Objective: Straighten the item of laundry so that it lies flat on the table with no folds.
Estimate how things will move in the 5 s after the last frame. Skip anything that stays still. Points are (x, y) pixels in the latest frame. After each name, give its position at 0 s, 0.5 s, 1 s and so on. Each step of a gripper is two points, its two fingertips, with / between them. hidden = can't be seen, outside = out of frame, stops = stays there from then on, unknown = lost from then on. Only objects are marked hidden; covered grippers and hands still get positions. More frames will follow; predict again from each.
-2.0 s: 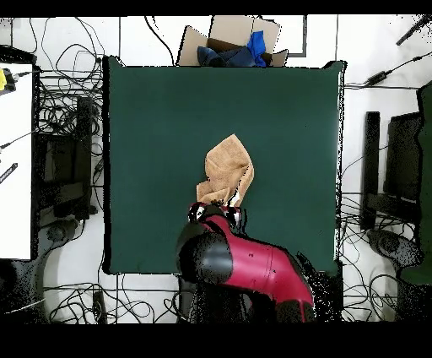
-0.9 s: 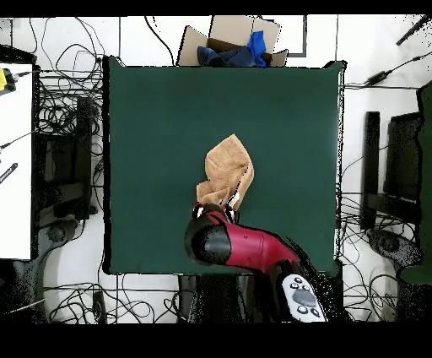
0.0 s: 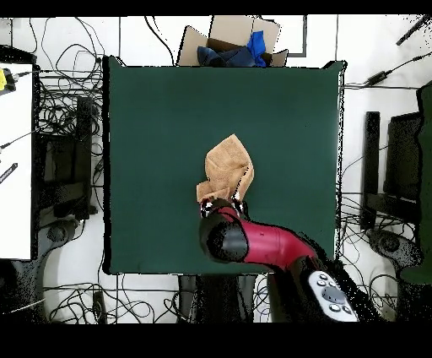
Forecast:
gripper: (216, 198)/(230, 198) (229, 202)/(243, 201) (212, 209)/(226, 208) (203, 216)/(216, 213) (218, 214)/(232, 213) (229, 216)/(242, 216) (219, 219)/(232, 217) (206, 220)/(219, 218) (211, 219)/(211, 219) (214, 218)/(214, 218) (223, 212)/(223, 212)

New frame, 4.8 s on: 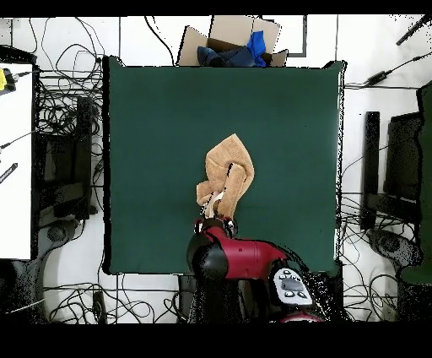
gripper: (218, 216)/(218, 216) (232, 213)/(232, 213) (232, 213)/(232, 213) (225, 201)/(225, 201) (215, 192)/(215, 192) (214, 191)/(214, 191) (212, 191)/(224, 190) (212, 190)/(225, 188) (213, 190)/(226, 189) (222, 191)/(234, 190) (226, 191)/(238, 191)

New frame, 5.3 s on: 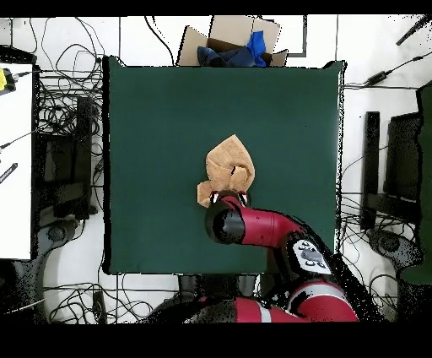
tan towel: (228, 179) (227, 179) (227, 179) (228, 179) (228, 179) (231, 180) (232, 180) (233, 180) (237, 183) (249, 190) (256, 194)
gripper: (230, 191)/(230, 191) (223, 190)/(223, 190) (224, 190)/(224, 190) (227, 189)/(228, 189) (223, 190)/(236, 189) (229, 190)/(242, 189) (238, 189)/(238, 189) (238, 188)/(238, 188) (250, 189)/(250, 189) (281, 198)/(281, 198) (290, 198)/(290, 198)

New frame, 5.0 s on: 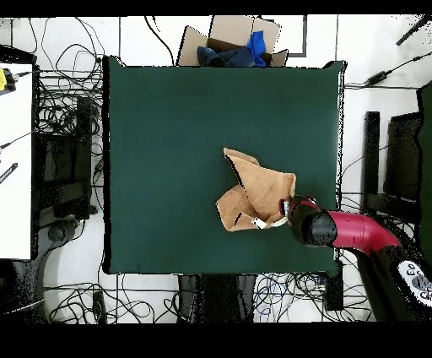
tan towel: (256, 194) (260, 190) (275, 183) (284, 166) (281, 149) (278, 146) stops
gripper: (290, 198)/(290, 198) (290, 187)/(290, 187) (309, 169)/(309, 169) (325, 147)/(325, 147) (310, 126)/(310, 126) (286, 121)/(286, 121) (267, 125)/(279, 117) (276, 127)/(289, 120) (276, 127)/(289, 119) (270, 133)/(281, 127) (263, 142)/(274, 136)

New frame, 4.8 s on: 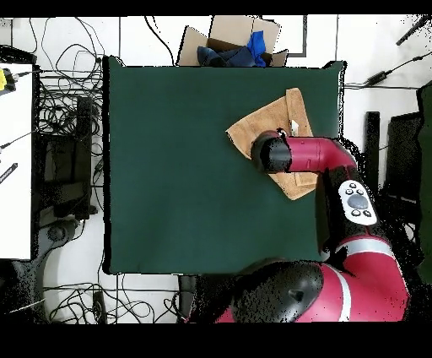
gripper: (265, 141)/(276, 134) (263, 141)/(274, 136) (279, 144)/(291, 138) (291, 136)/(304, 131) (288, 137)/(301, 132) (282, 142)/(294, 137) (277, 146)/(290, 141) (277, 147)/(289, 143) (274, 150)/(286, 145) (284, 154)/(296, 151) (296, 156)/(308, 152)

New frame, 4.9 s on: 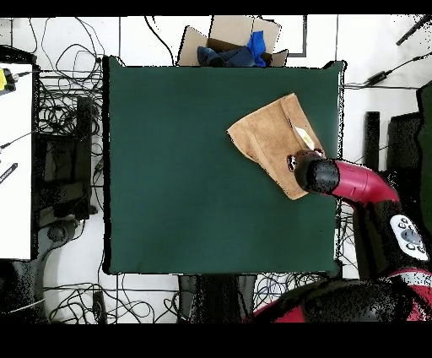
tan towel: (283, 145) (283, 145) (285, 143) (288, 142) stops
gripper: (295, 156)/(307, 153) (296, 154)/(308, 151) (297, 149)/(309, 147) (317, 138)/(329, 133) (337, 118)/(348, 110) (327, 108)/(339, 99) (289, 116)/(302, 107) (256, 112)/(270, 106) (258, 119)/(272, 115) (256, 136)/(270, 132) (255, 154)/(268, 150)

